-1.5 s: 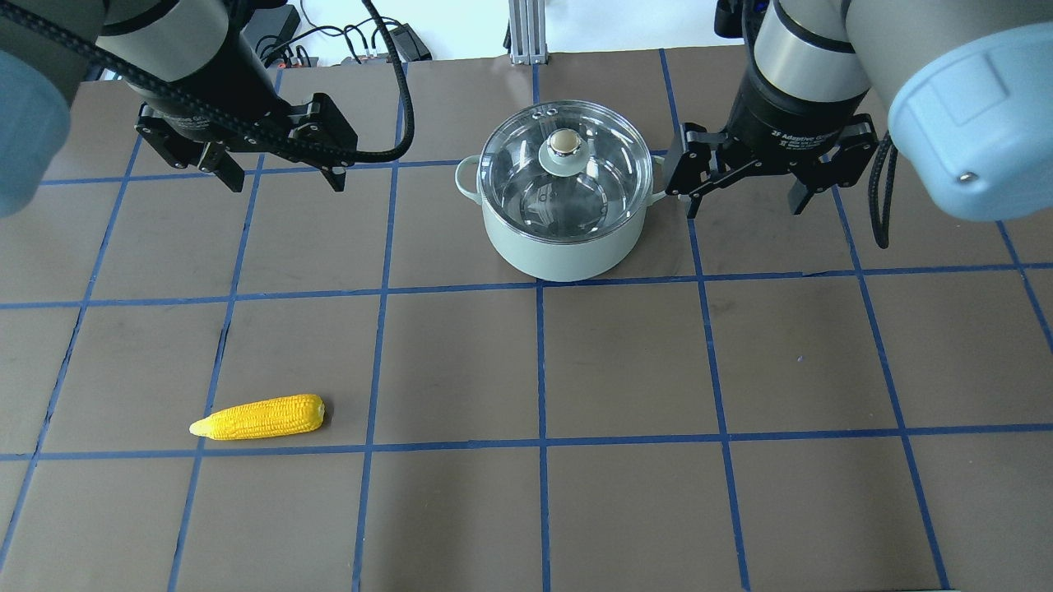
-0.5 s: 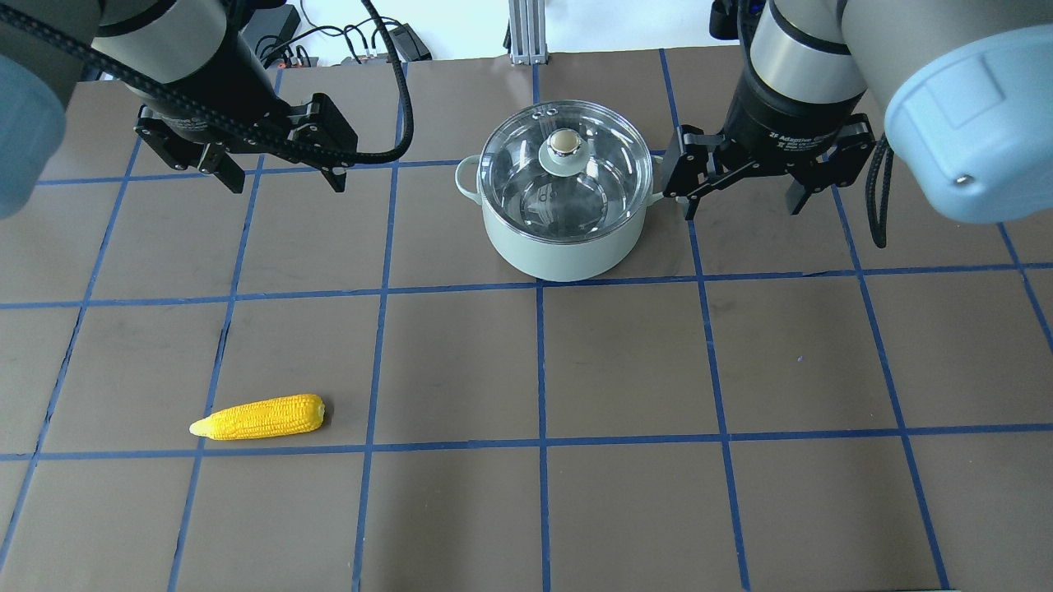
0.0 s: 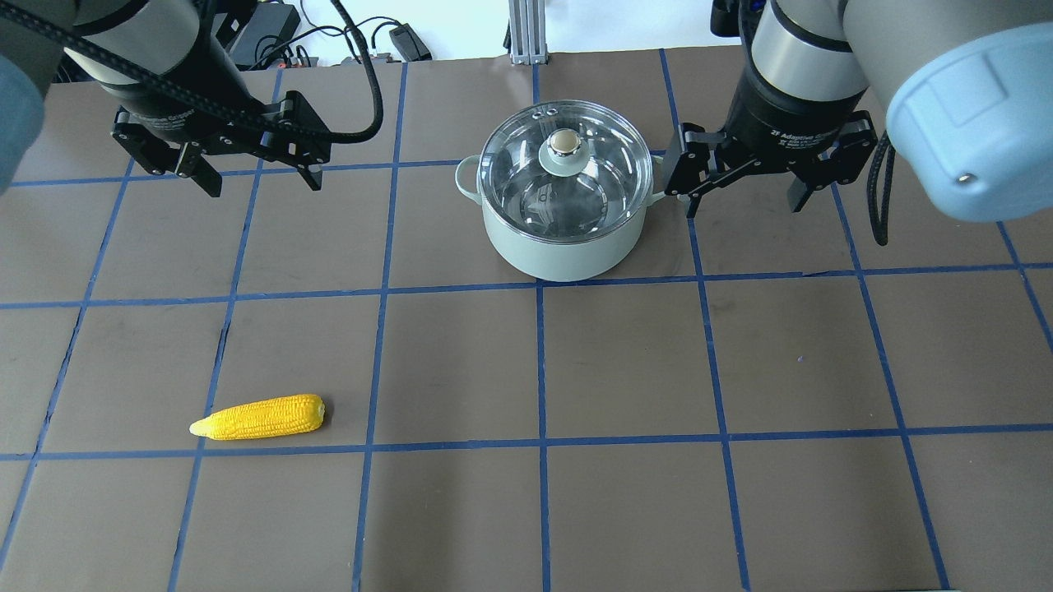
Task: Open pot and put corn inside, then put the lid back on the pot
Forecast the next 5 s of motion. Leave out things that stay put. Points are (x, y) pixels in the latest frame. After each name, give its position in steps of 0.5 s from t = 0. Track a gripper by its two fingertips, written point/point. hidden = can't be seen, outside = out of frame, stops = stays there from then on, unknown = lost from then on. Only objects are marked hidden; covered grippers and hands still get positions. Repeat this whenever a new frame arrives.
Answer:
robot's left gripper: (203, 196)/(293, 185) (124, 243)/(209, 206) (138, 311)/(209, 259) (168, 366)/(227, 308) (208, 401)/(251, 341) (210, 416)/(243, 356) (226, 412)/(248, 351) (251, 442)/(263, 382) (265, 470)/(270, 411) (257, 471)/(261, 418) (256, 453)/(257, 426)
robot's right gripper: (695, 208)/(791, 202) (694, 206)/(790, 200) (690, 196)/(783, 189) (642, 111)/(723, 111) (546, 103)/(615, 111) (535, 128)/(600, 130) (543, 146)/(605, 145) (547, 151)/(603, 151) (544, 146)/(599, 146) (550, 147)/(591, 147) (552, 149)/(586, 149)

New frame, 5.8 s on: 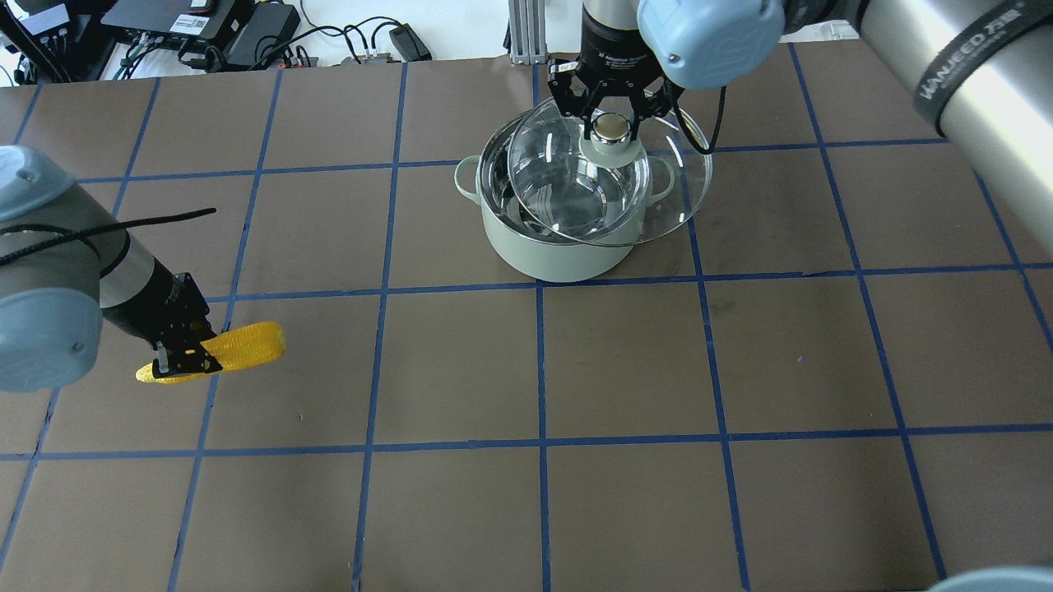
yellow corn cob: (214, 354) (247, 247) (326, 144) (413, 129) (501, 114) (558, 116) (566, 145) (568, 167) (548, 164) (545, 175) (561, 193)
glass pot lid with knob: (609, 169) (746, 203) (773, 222) stops
robot's left gripper: (218, 372)/(219, 352) (244, 270)/(246, 249) (327, 159)/(326, 137) (424, 83)/(422, 63) (513, 103)/(510, 84) (572, 137)/(570, 118) (575, 173)/(574, 155) (566, 180)/(568, 162) (545, 176)/(547, 159) (543, 187)/(544, 169) (543, 199)/(543, 160)
robot's right gripper: (595, 135)/(635, 136) (723, 164)/(771, 161) (751, 184)/(801, 181) stops

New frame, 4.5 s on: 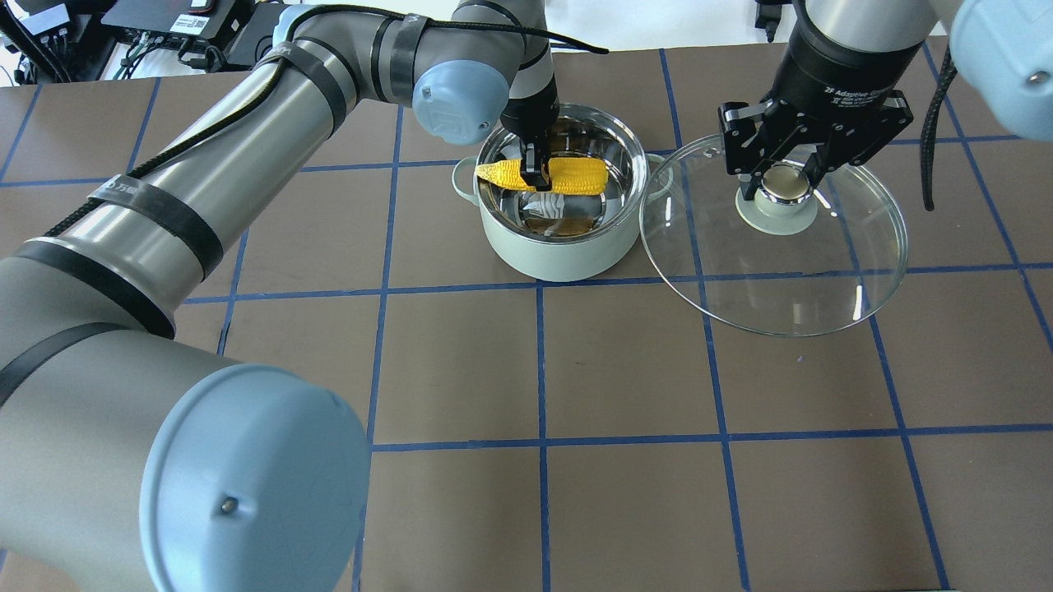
yellow corn cob: (545, 174) (561, 193) stops
glass pot lid with knob: (773, 233) (770, 229) (772, 229) (772, 229) (772, 229) (772, 229) (767, 226) (723, 171) (648, 140) (580, 146) (565, 154)
robot's left gripper: (543, 186)/(544, 169) (543, 199)/(543, 161) (538, 175)/(539, 124) (400, 124)/(408, 67) (245, 129)/(279, 69) (175, 137)/(234, 78) (172, 141)/(240, 88) (168, 134)/(247, 91) (169, 126)/(255, 97) (192, 136)/(275, 120) (208, 169)/(294, 156)
robot's right gripper: (751, 192)/(802, 189) (748, 189)/(799, 186) (749, 188)/(800, 185) (750, 189)/(800, 185) (749, 189)/(800, 186) (750, 189)/(800, 186) (746, 186)/(797, 182) (732, 148)/(781, 146) (636, 99)/(677, 100) (563, 118)/(597, 122) (544, 132)/(578, 136)

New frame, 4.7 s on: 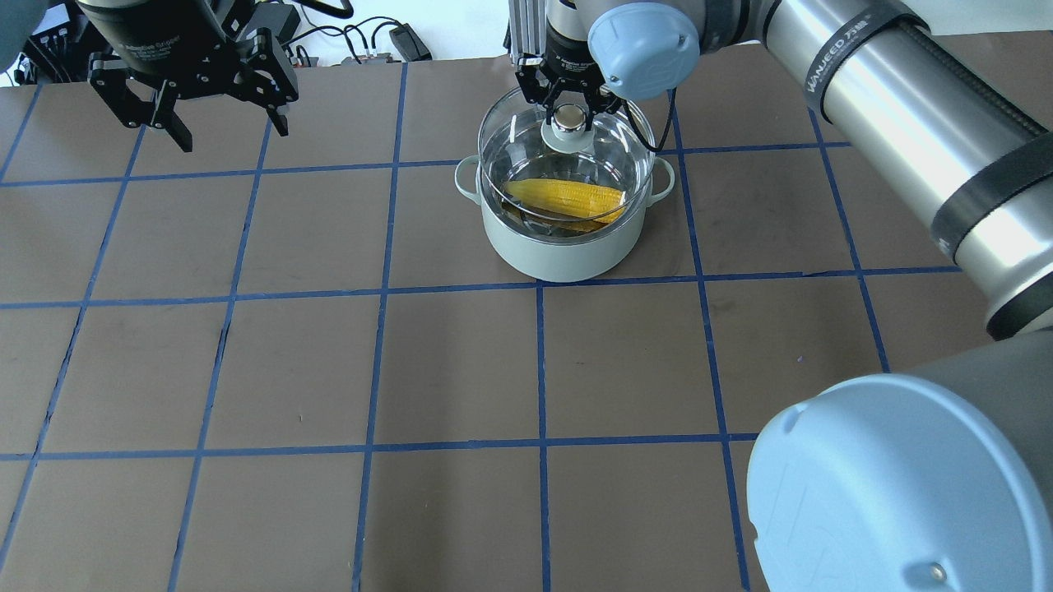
robot's left gripper: (199, 156)/(286, 142) (209, 168)/(297, 156) (215, 166)/(303, 159) (236, 168)/(321, 158) (239, 149)/(322, 138) (243, 150)/(325, 140) stops
robot's right gripper: (553, 124)/(587, 129) (542, 136)/(576, 139) (549, 138)/(583, 138) (550, 142)/(583, 142) (549, 143)/(583, 144) (550, 146)/(584, 147) (551, 149)/(585, 150) (552, 152)/(585, 153) (540, 138)/(605, 139) (578, 142)/(655, 143) (675, 193)/(764, 195)

